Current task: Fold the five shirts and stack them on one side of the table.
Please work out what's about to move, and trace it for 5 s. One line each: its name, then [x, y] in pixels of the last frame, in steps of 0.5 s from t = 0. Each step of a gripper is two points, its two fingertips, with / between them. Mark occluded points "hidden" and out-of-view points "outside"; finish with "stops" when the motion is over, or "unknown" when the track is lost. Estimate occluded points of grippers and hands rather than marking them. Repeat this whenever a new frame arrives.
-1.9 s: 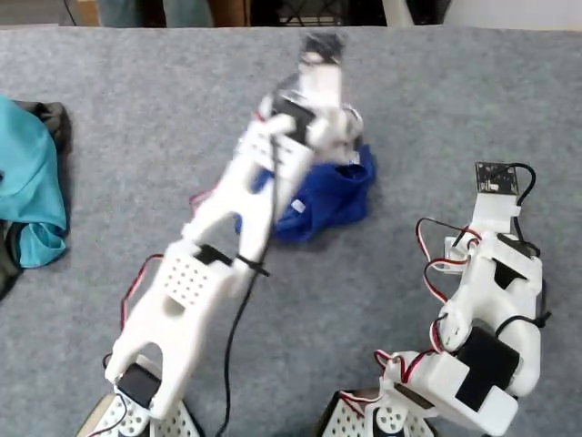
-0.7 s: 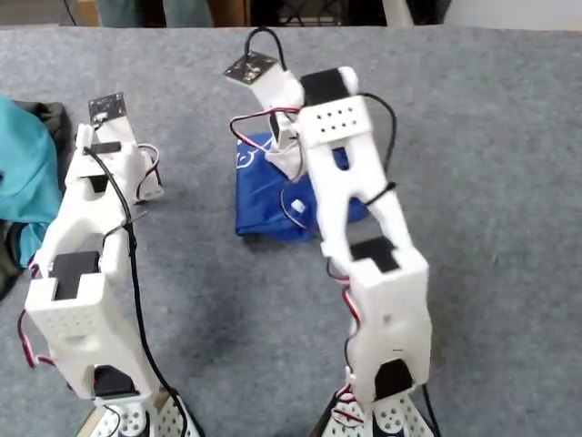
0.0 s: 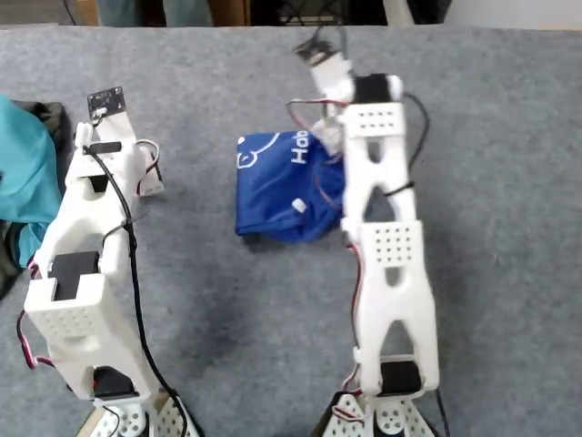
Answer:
left gripper: [135, 188]/[156, 182] [135, 188]/[156, 182] [135, 188]/[156, 182] [135, 188]/[156, 182] [140, 187]/[161, 182] [162, 179]/[180, 175] [194, 165]/[208, 163] [226, 152]/[235, 152] [232, 148]/[240, 149] [231, 144]/[239, 145] [231, 143]/[239, 144]
right gripper: [336, 142]/[346, 137] [353, 121]/[373, 113] [296, 166]/[311, 157] [346, 194]/[360, 192] [372, 218]/[388, 217] [379, 215]/[393, 213] [382, 198]/[393, 195] [386, 180]/[394, 177] [380, 147]/[387, 144] [372, 143]/[381, 139] [369, 146]/[382, 140]

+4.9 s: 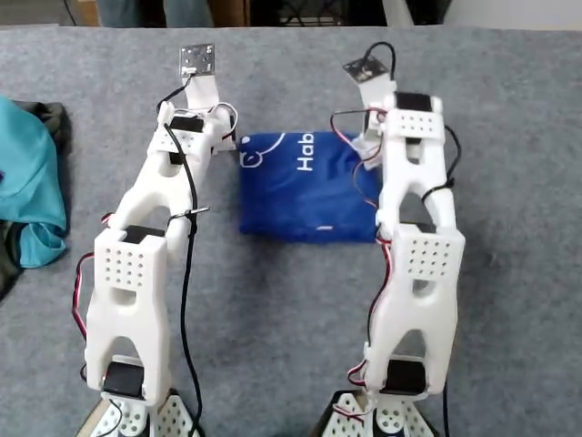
left gripper: [231, 143]/[239, 144] [230, 143]/[238, 144] [223, 139]/[237, 140] [216, 136]/[236, 137] [201, 129]/[222, 128] [186, 123]/[207, 120] stops
right gripper: [367, 150]/[379, 145] [375, 130]/[391, 123] [373, 137]/[390, 130] [371, 143]/[388, 137] [418, 131]/[437, 129] [465, 118]/[486, 121] [424, 154]/[453, 160] [383, 189]/[420, 198] [350, 218]/[394, 229] [353, 218]/[389, 227] [363, 218]/[372, 219]

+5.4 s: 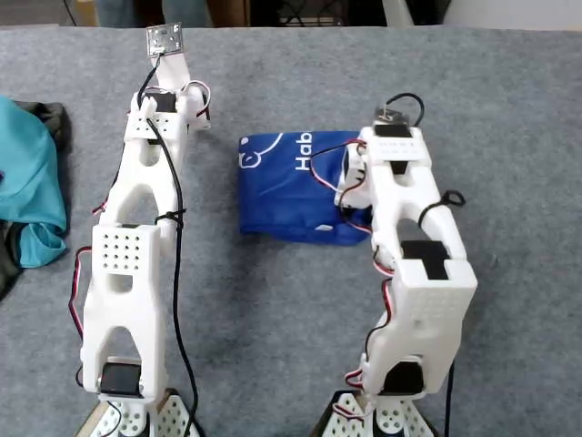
blue shirt with white print: [309, 188] [385, 172] [427, 172] [454, 171] stops
left gripper: [186, 123]/[207, 120] [186, 123]/[207, 120] [186, 123]/[207, 120] [182, 122]/[203, 119] [133, 108]/[154, 104] outside outside outside outside outside outside
right gripper: [365, 218]/[374, 219] [440, 187]/[448, 190] [482, 184]/[490, 190] [520, 168]/[533, 180] [533, 131]/[548, 145] [485, 148]/[504, 158] [423, 179]/[447, 184] [399, 200]/[425, 203] [395, 211]/[421, 214] [391, 223]/[417, 226] [389, 232]/[414, 235]

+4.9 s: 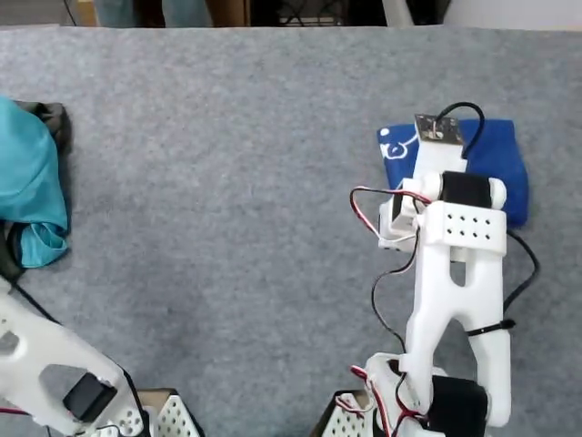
red shirt: hidden [38, 120] [195, 240] [224, 267] [226, 269] [232, 267] [247, 263] [304, 278] [329, 282] stops
turquoise shirt: [25, 178] [47, 171] [94, 176] stops
dark olive shirt: [25, 189] hidden [33, 176] stops
left gripper: outside [18, 84]/[27, 87] [253, 264]/[259, 272] [225, 297]/[242, 322] [111, 277]/[135, 292] [56, 295]/[87, 301] [63, 292]/[95, 298] [71, 295]/[104, 302] [72, 297]/[105, 304] [72, 298]/[105, 305] [74, 289]/[104, 285]
right gripper: [388, 232]/[414, 235] [390, 233]/[416, 236] [442, 239]/[467, 241] [386, 210]/[410, 206] [276, 203]/[295, 194] [256, 214]/[268, 207] [316, 201]/[325, 198] [410, 265]/[419, 264] [438, 274]/[446, 268] [364, 260]/[376, 242] [275, 226]/[282, 205]

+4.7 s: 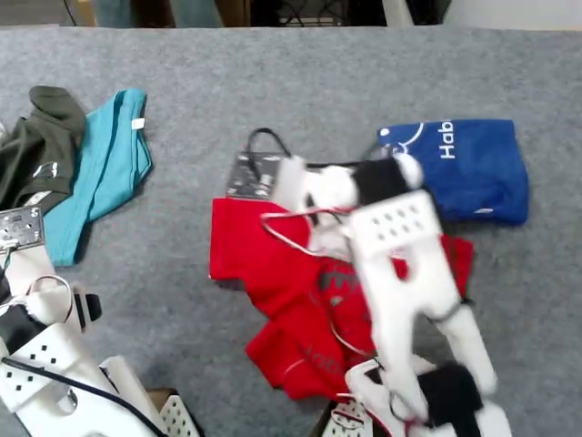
red shirt: [329, 282] [329, 282] [329, 282] [329, 282] [335, 267] [343, 249] [358, 230] [371, 221] [338, 190] [285, 146] [292, 169]
left gripper: [68, 302]/[99, 306] [79, 281]/[108, 271] [80, 278]/[109, 267] [80, 278]/[109, 267] [87, 270]/[116, 262] [96, 261]/[126, 256] [165, 237]/[196, 239] [258, 250]/[276, 255] [241, 211]/[250, 215] [168, 128]/[176, 131] [184, 196]/[195, 202]
right gripper: [320, 249]/[329, 229] [245, 210]/[250, 189] [227, 206]/[231, 190] [219, 208]/[221, 198] [256, 161]/[260, 153] [305, 102]/[311, 94] [394, 65]/[401, 57] [450, 53]/[457, 46] [444, 51]/[451, 44] [423, 50]/[430, 42] [426, 56]/[433, 48]

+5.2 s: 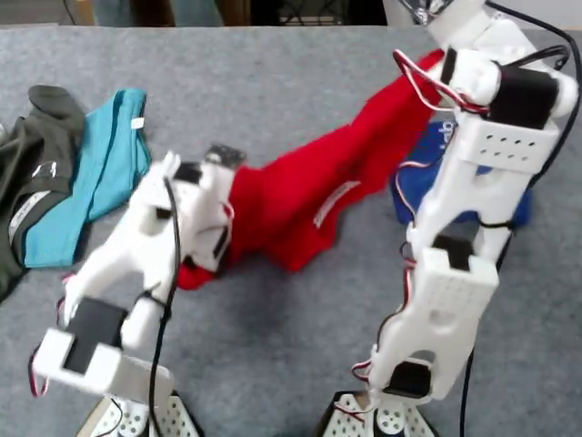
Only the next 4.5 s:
red shirt: [303, 190] [279, 208] [279, 208] [282, 208] [282, 213] [276, 223] [269, 226] [270, 226] [272, 223] [278, 220]
left gripper: [206, 251]/[218, 260] [167, 207]/[193, 221] [195, 157]/[225, 163] [208, 202]/[227, 207] [208, 248]/[224, 254] [212, 297]/[235, 313] [166, 257]/[189, 275] [195, 250]/[218, 267] [224, 306]/[245, 330] [247, 322]/[266, 349]
right gripper: [434, 61]/[441, 54] [427, 113]/[434, 106] [426, 113]/[432, 106] [425, 112]/[431, 105] [413, 116]/[419, 109] [405, 119]/[411, 112] [406, 119]/[412, 112] [409, 118]/[416, 111] [417, 120]/[423, 113] [436, 123]/[442, 115]

